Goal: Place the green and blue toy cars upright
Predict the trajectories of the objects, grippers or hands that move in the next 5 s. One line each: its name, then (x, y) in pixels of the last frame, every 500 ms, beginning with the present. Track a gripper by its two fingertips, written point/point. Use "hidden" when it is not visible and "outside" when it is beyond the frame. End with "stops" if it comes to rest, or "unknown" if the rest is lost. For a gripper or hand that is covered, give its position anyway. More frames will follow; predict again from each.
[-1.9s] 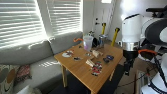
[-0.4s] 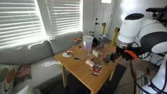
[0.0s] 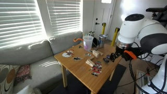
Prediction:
green toy car: (106, 60) (106, 60) (106, 60) (106, 60) (106, 60) (106, 60) (106, 60) (106, 60) (106, 60) (108, 59) (110, 59)
gripper: (122, 57)/(113, 61) (122, 57)/(113, 60) (118, 57)/(109, 60) (114, 57)/(105, 60) (112, 58)/(104, 61) (112, 59)/(103, 61) (111, 60)/(103, 62) (110, 61)/(105, 62) (109, 61)/(107, 62) (111, 60)/(108, 60) (112, 60)/(109, 60)

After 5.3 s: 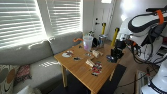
green toy car: (111, 60) (112, 60) (114, 61) (117, 62) (116, 60) (118, 60) (118, 59) (117, 59) stops
gripper: (115, 63)/(113, 62) (115, 63)/(113, 62) (119, 63)/(117, 61) (122, 63)/(120, 61) (121, 61)/(119, 59) (123, 60)/(120, 58) (123, 60)/(120, 58) (121, 59)/(117, 58) stops

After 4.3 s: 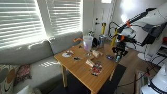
green toy car: (118, 59) (117, 58) (116, 58) (116, 58) (115, 58) stops
gripper: (121, 59)/(117, 57) (121, 59)/(118, 58) (119, 58)/(116, 57) (118, 58)/(115, 57) (118, 59)/(115, 57) (121, 58)/(113, 55) (125, 56)/(115, 53) (125, 54)/(115, 51) (123, 54)/(114, 52) (123, 54)/(114, 54) (123, 54)/(114, 54)

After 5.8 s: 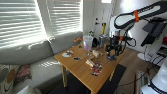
blue toy car: (110, 57) (110, 57) (110, 57) (110, 57) (109, 57) (109, 58) (109, 58) (109, 58) (110, 58) (113, 56) (116, 54)
gripper: (118, 56)/(109, 56) (115, 56)/(109, 57) (115, 56)/(108, 56) (113, 57)/(109, 58) (111, 57)/(109, 57) (112, 57)/(106, 57) (113, 58)/(105, 58) (112, 59)/(107, 60) (112, 60)/(109, 60) (118, 56)/(114, 56) (121, 55)/(117, 54)

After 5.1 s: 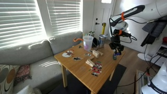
blue toy car: (117, 54) (117, 52) (117, 51) (116, 51) (118, 50) (120, 49) (119, 49) (119, 49) (119, 48) stops
gripper: (121, 55)/(117, 54) (120, 54)/(116, 52) (119, 52)/(115, 50) (118, 52)/(115, 50) (119, 52)/(116, 50) (123, 50)/(120, 48) (122, 49)/(119, 47) (121, 49)/(118, 47) (122, 47)/(119, 46) stops

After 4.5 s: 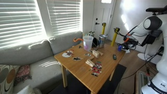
blue toy car: (120, 48) (120, 48) (119, 49) (119, 49) (117, 48) (115, 49) (114, 51) (112, 51) stops
gripper: (122, 47)/(119, 46) (123, 47)/(120, 45) (122, 50)/(119, 48) (121, 50)/(118, 48) (119, 49)/(116, 48) (118, 50)/(115, 48) (116, 51)/(113, 50) (114, 52)/(111, 51) (117, 51)/(111, 48) (123, 46)/(115, 43) (126, 41)/(118, 39)

